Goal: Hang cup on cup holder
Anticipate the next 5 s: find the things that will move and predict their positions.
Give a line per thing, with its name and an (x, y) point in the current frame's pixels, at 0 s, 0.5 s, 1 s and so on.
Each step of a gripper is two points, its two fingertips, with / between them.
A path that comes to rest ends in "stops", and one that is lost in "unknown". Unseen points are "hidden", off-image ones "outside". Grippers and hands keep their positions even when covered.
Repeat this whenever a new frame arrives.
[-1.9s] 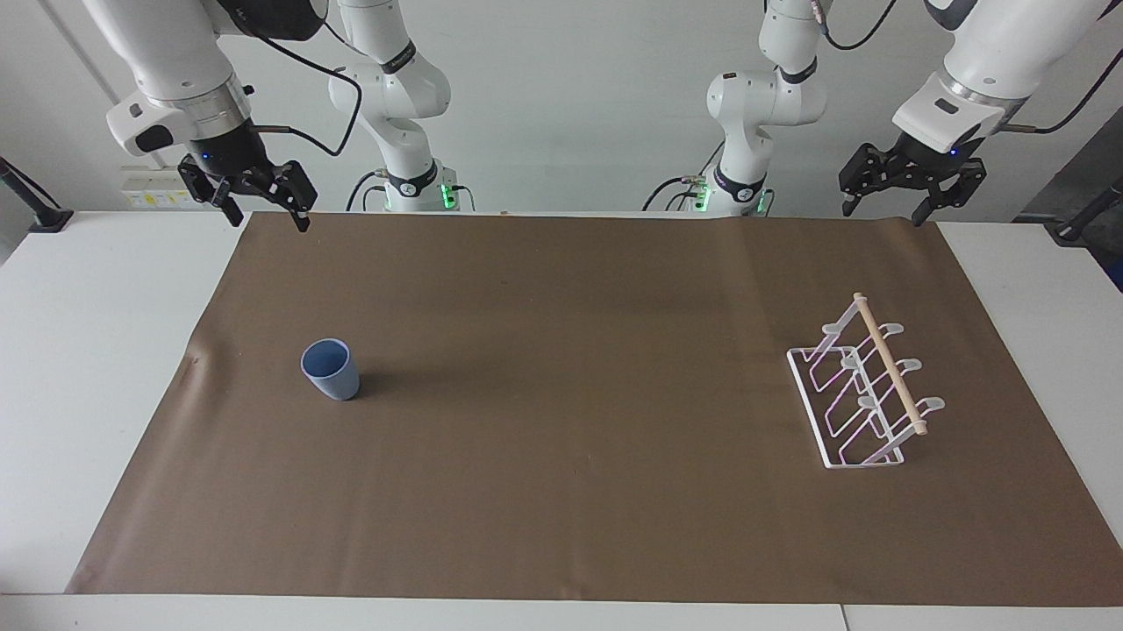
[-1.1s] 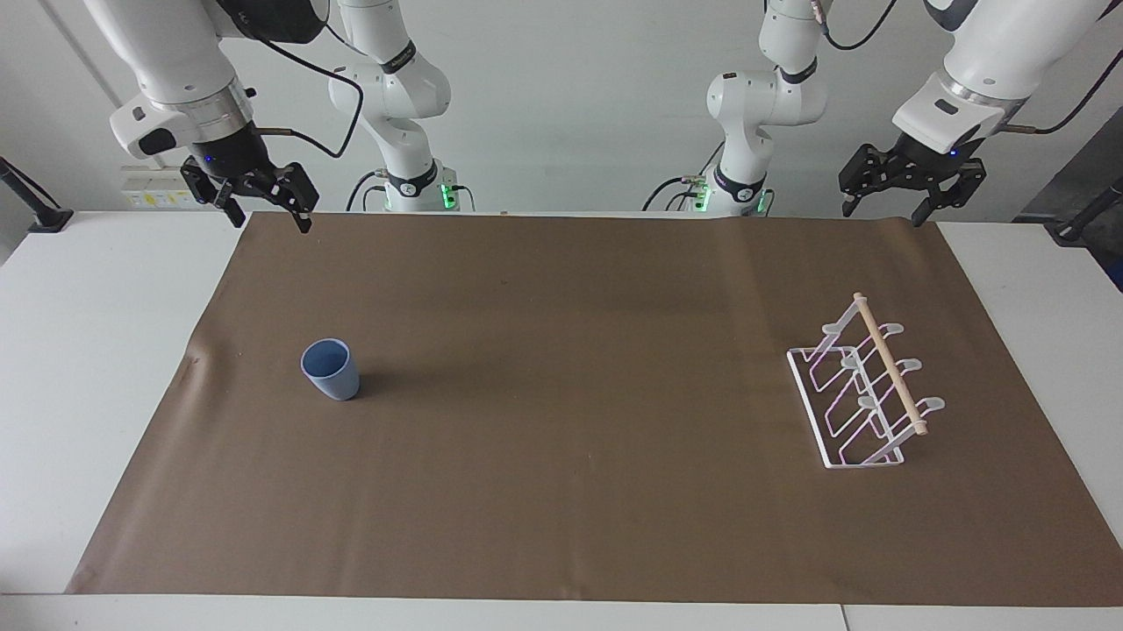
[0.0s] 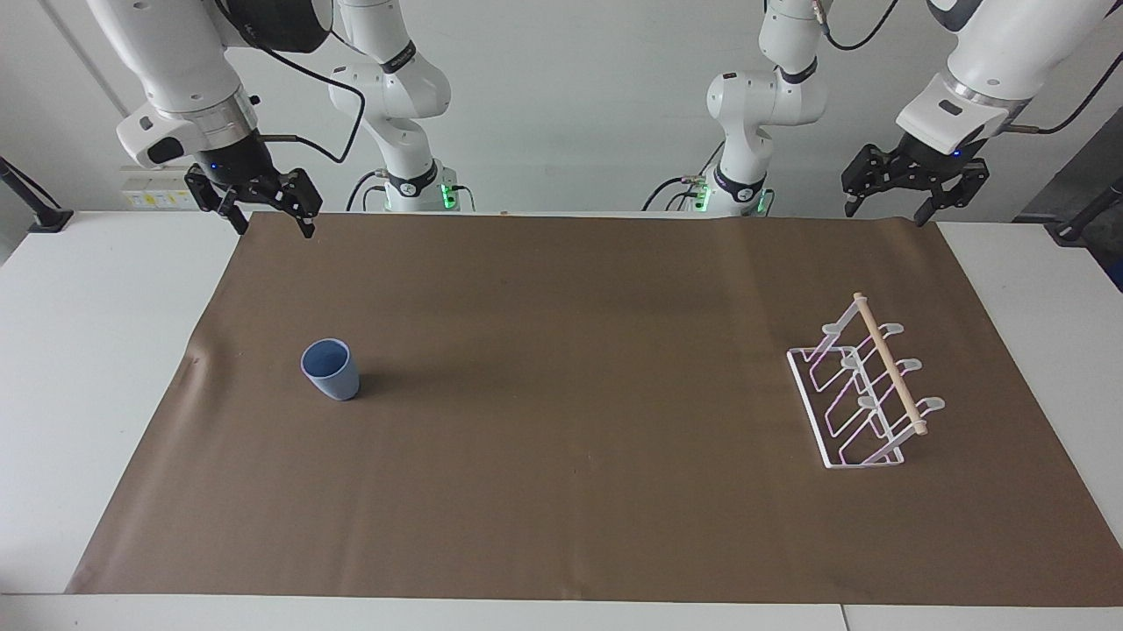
blue cup: (330, 370) (330, 370) (330, 370) (330, 370) (330, 370) (330, 370) (330, 370) (333, 370) (330, 365) (363, 353) (420, 337)
robot's left gripper: (852, 212)/(917, 221) (852, 212)/(917, 221) (853, 212)/(918, 221) (853, 212)/(918, 221) (853, 212)/(918, 221) (853, 212)/(918, 221) (852, 212)/(918, 221) (852, 212)/(917, 220) (853, 212)/(918, 219) (854, 215)/(919, 221) (835, 220)/(894, 224)
robot's right gripper: (246, 230)/(308, 233) (249, 243)/(310, 246) (261, 314)/(320, 311) (269, 367)/(325, 362) (268, 365)/(322, 360) (280, 366)/(319, 362) (297, 368)/(317, 366) (308, 367)/(310, 367) (305, 365)/(307, 365) (333, 350)/(336, 350) (389, 341)/(391, 340)

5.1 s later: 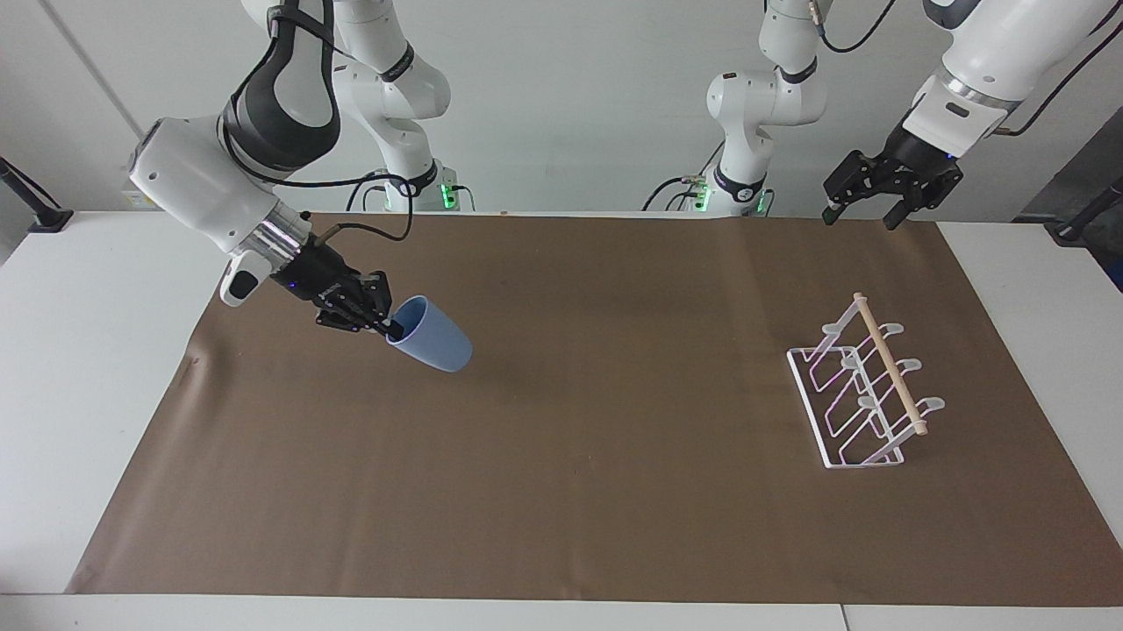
blue cup: (428, 335) (491, 286) (543, 246) (572, 240) (595, 237) (595, 237) (595, 237) (595, 237) (593, 238) stops
robot's left gripper: (830, 220)/(888, 224) (785, 232)/(824, 232) (734, 248)/(754, 235) (687, 248)/(685, 217) (653, 245)/(643, 204) (657, 270)/(640, 226) (623, 267)/(609, 220) (623, 267)/(609, 224) (621, 266)/(609, 228) stops
robot's right gripper: (398, 337)/(400, 336) (460, 296)/(462, 295) (514, 261)/(515, 259) (546, 257)/(546, 255) (570, 253)/(570, 252) (570, 254)/(570, 252) (570, 254)/(570, 252) (570, 254)/(570, 252) (568, 255)/(568, 253) (569, 255)/(569, 254) (572, 263)/(571, 244)

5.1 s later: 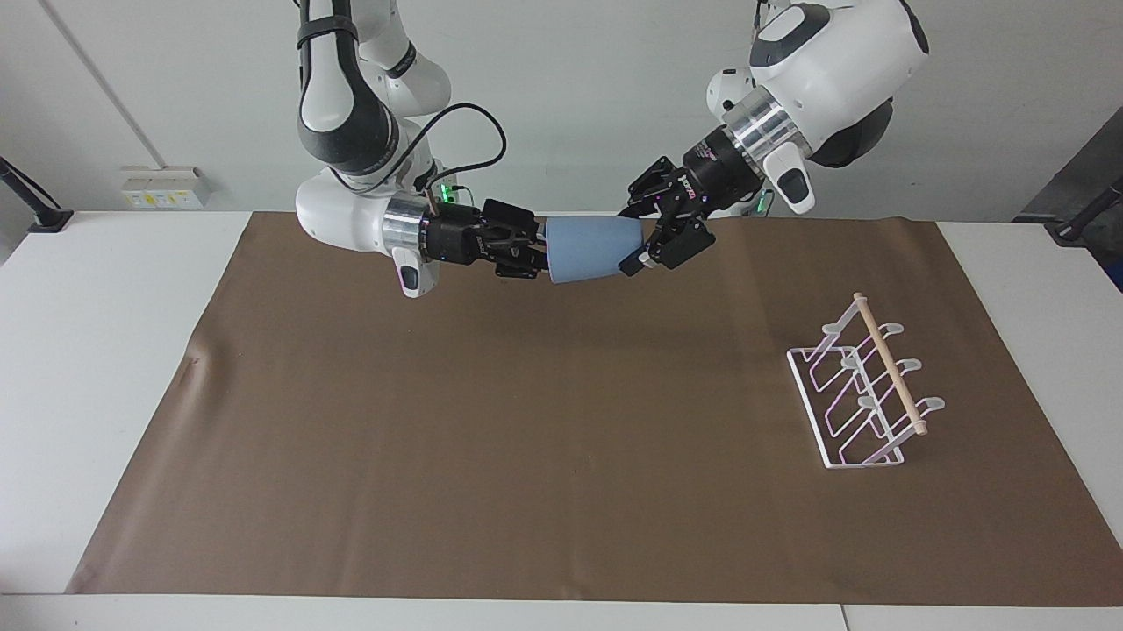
blue cup: (593, 247) (593, 247) (611, 265) (665, 301) (746, 326) (829, 356) (873, 379) (888, 397) (878, 400) (869, 401) (869, 401)
robot's left gripper: (625, 268)/(612, 233) (626, 269)/(613, 234) (646, 283)/(634, 251) (698, 316)/(692, 289) (767, 338)/(770, 316) (862, 363)/(869, 346) (903, 381)/(925, 367) (901, 397)/(927, 384) (887, 402)/(914, 390) (877, 403)/(904, 391) (877, 403)/(904, 391)
robot's right gripper: (571, 264)/(570, 242) (563, 271)/(563, 244) (511, 301)/(525, 269) (435, 324)/(475, 306) (361, 337)/(416, 328) (322, 313)/(381, 308) (279, 249)/(340, 249) (262, 219)/(322, 223) (261, 221)/(320, 226) (239, 219)/(301, 225) (236, 220)/(298, 225)

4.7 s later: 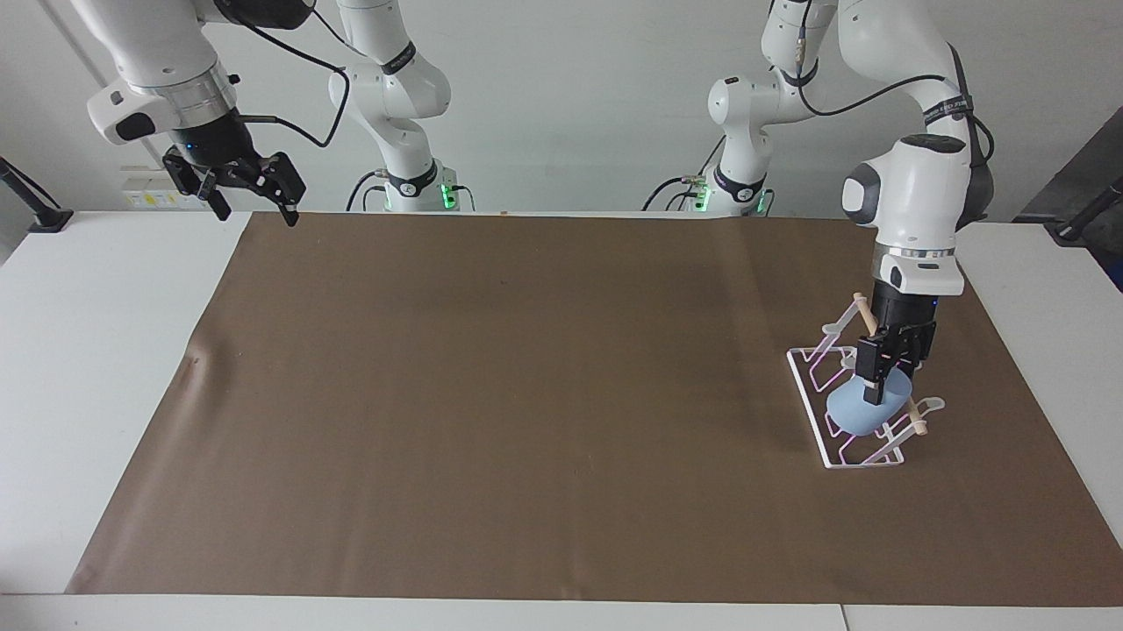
blue cup: (869, 401) (869, 401) (869, 401) (855, 413) (845, 422) stops
robot's left gripper: (877, 403)/(904, 391) (877, 403)/(904, 391) (877, 403)/(904, 391) (876, 403)/(904, 391) (873, 401)/(908, 385) (873, 387)/(915, 370) (862, 339)/(918, 324) (858, 296)/(921, 289) (861, 271)/(928, 272) (875, 247)/(940, 254) (860, 235)/(925, 243)
robot's right gripper: (228, 216)/(291, 222) (239, 226)/(300, 231) (248, 237)/(308, 242) stops

